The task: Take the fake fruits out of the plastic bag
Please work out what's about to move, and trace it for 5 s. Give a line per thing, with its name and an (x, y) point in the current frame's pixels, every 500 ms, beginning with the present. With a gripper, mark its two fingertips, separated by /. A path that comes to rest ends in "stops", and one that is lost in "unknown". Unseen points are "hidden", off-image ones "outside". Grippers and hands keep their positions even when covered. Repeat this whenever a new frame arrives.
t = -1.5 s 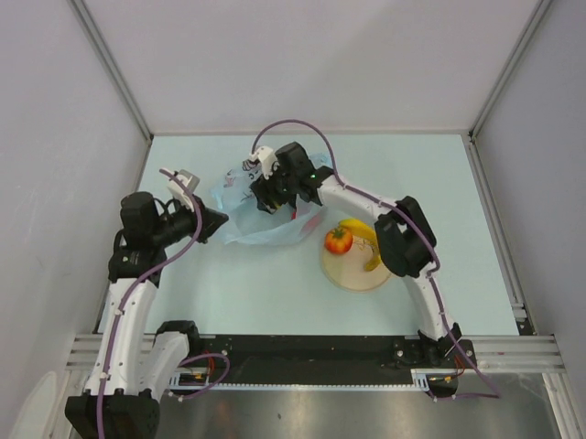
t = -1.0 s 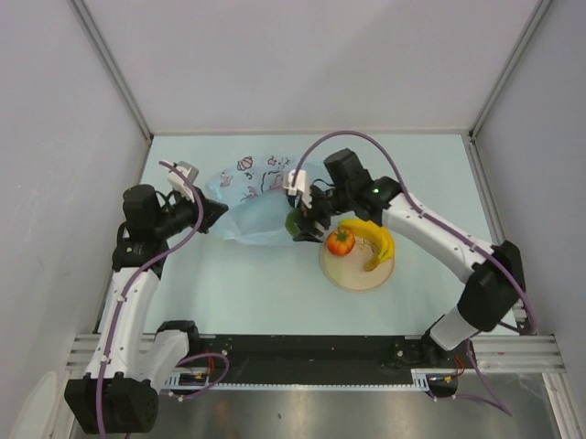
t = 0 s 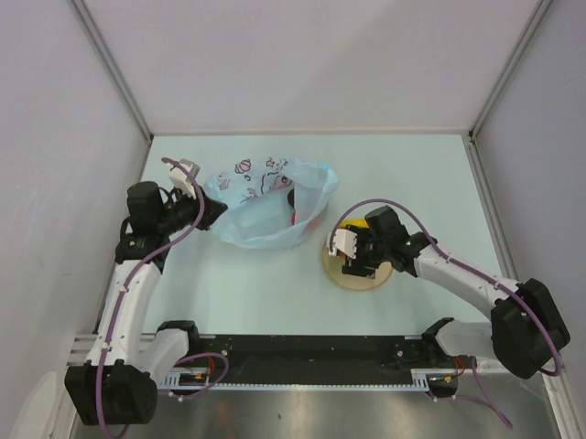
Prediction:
robot's right gripper: (352, 269)/(354, 244) (352, 274)/(354, 243) (353, 274)/(355, 241) (345, 272)/(345, 272) (354, 267)/(354, 267) (353, 264)/(353, 264) (314, 254)/(314, 254) (309, 248)/(309, 248) (317, 244)/(317, 244) (323, 244)/(323, 244) (287, 221)/(295, 200)

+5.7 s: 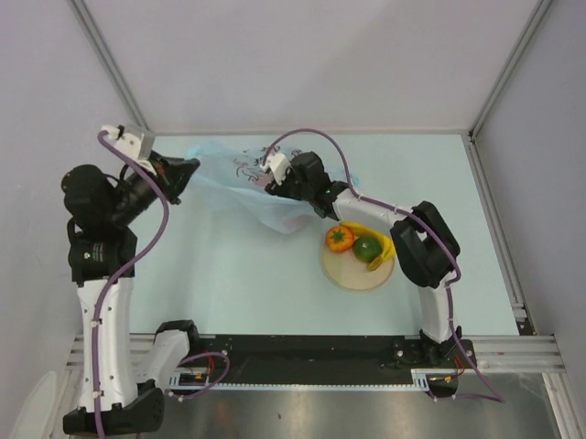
light blue plastic bag: (269, 186) (258, 222) (258, 222) (253, 238) (250, 236) (246, 234) (255, 230) (261, 232) (260, 233) (258, 231) (255, 229)
red apple: (297, 218) (264, 237) (260, 239) (260, 239) (261, 240) (257, 235) (256, 216) (330, 251) (348, 259) (343, 262) (337, 257)
robot's left gripper: (198, 160)/(198, 160) (215, 211)/(215, 211) (208, 237)/(208, 237) (200, 267)/(200, 267) (199, 267)/(199, 267) (201, 263)/(201, 263) (202, 254)/(202, 254) (206, 248)/(206, 248) (205, 250)/(205, 250) (197, 249)/(197, 249) (193, 245)/(193, 245)
robot's right gripper: (275, 198)/(285, 182) (285, 258)/(292, 236) (276, 253)/(284, 230) (268, 278)/(274, 253) (259, 243)/(271, 218) (259, 243)/(266, 227) (258, 226)/(260, 203) (344, 255)/(330, 235) (361, 262)/(357, 241) (344, 276)/(348, 254) (336, 269)/(344, 249)

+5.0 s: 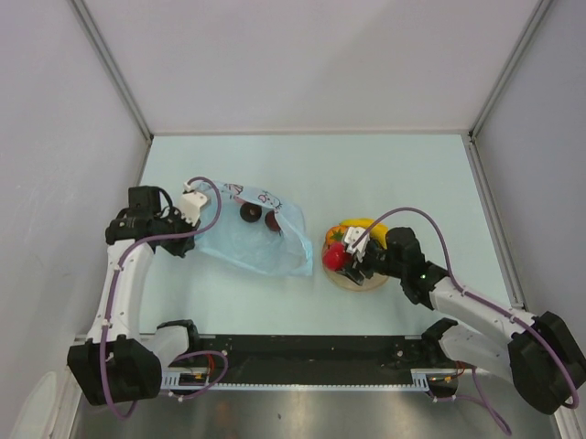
red apple: (337, 256) (336, 265) (337, 266) (337, 268) (345, 270) (360, 277) (364, 278) (364, 278) (360, 276) (348, 270) (341, 269)
robot's left gripper: (193, 246)/(193, 246) (195, 239)/(195, 239) (200, 243)/(200, 243) (203, 242)/(203, 242) (204, 239)/(204, 239) stops
robot's right gripper: (337, 268)/(345, 248) (335, 277)/(342, 257) (346, 287)/(355, 258) (328, 262)/(335, 243) (337, 265)/(340, 256) (352, 276)/(356, 265) (361, 283)/(357, 250) (371, 295)/(358, 266) (365, 288)/(357, 272) (352, 281)/(345, 264) (344, 282)/(339, 267)

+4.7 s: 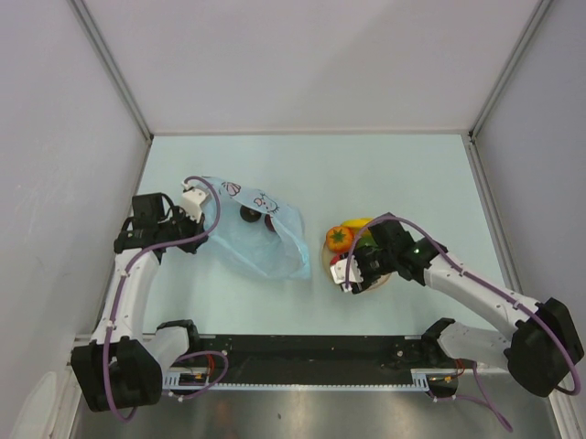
light blue plastic bag: (256, 230) (256, 230) (255, 230) (252, 228) (251, 228) (254, 229) (254, 229) (252, 224) (252, 218) (254, 215) (251, 212)
blackish round fruit: (250, 212) (250, 212) (250, 212) (250, 212) (250, 212) (250, 212) hidden hidden hidden (238, 199) (331, 245)
robot's left gripper: (208, 237)/(208, 237) (209, 240)/(209, 240) (209, 242)/(209, 242) (212, 237)/(212, 237) (214, 236)/(214, 236) (211, 228)/(211, 228) (205, 229)/(205, 229) (206, 228)/(206, 228) (208, 227)/(208, 227) (208, 212)/(208, 212) (209, 204)/(209, 204)
robot's right gripper: (347, 280)/(341, 264) (343, 285)/(338, 271) (341, 287)/(334, 261) (335, 267)/(334, 233) (251, 245)/(253, 219) (239, 233)/(242, 219) (245, 225)/(255, 206) (236, 218)/(251, 199) (248, 211)/(257, 199) (231, 206)/(238, 187) (325, 251)/(324, 229)

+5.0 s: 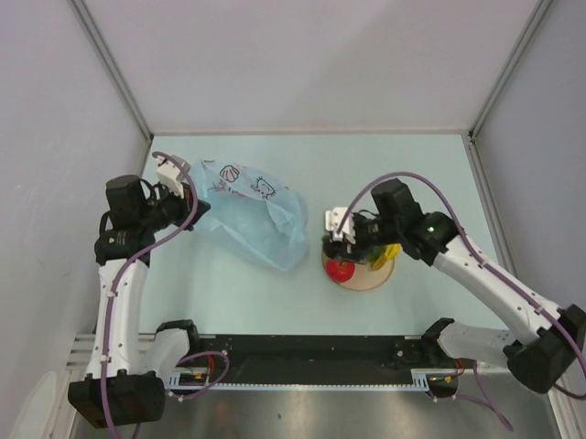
blackish round fruit: (335, 247) hidden hidden (368, 278) stops
robot's left gripper: (209, 204)/(209, 204) (210, 205)/(210, 205) (210, 205)/(210, 205) (210, 205)/(210, 205) (213, 208)/(213, 208) (214, 190)/(214, 190) (216, 198)/(216, 198) (219, 220)/(219, 220) stops
robot's right gripper: (332, 256)/(331, 234) (377, 298)/(372, 278) (370, 290)/(366, 271) (371, 277)/(370, 245) (316, 229)/(322, 196) (242, 229)/(244, 215) (258, 214)/(265, 204) (255, 226)/(268, 204) (268, 229)/(280, 209) (265, 211)/(266, 209) (254, 211)/(256, 204)

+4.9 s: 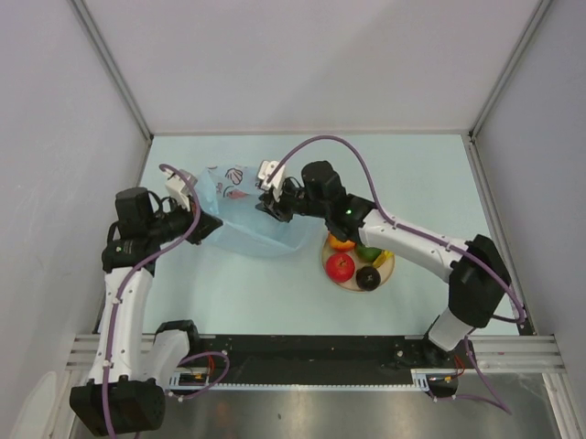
light blue plastic bag: (258, 210) (256, 210) (259, 203) (259, 200) (259, 200) (259, 200) (259, 200) (259, 200) (259, 200) (256, 198) (251, 196)
maroon plum-like fruit: hidden hidden hidden (281, 199) (328, 203) (362, 228) (363, 239) (362, 251) (361, 256) stops
robot's left gripper: (222, 221)/(222, 221) (218, 225)/(218, 225) (218, 231)/(218, 231) (220, 222)/(220, 222) (223, 219)/(223, 219) (223, 217)/(223, 217) (223, 217)/(223, 217) (224, 217)/(224, 217) (224, 217)/(224, 217) (201, 177)/(226, 184) (161, 120)/(197, 130)
robot's right gripper: (256, 207)/(259, 200) (264, 222)/(274, 199) (265, 205)/(272, 191) (261, 194)/(266, 182) (326, 202)/(333, 191) (360, 230)/(368, 220) (360, 240)/(367, 230) (360, 251)/(366, 239) (360, 235)/(374, 218) (419, 176)/(445, 178) (428, 164)/(458, 172)

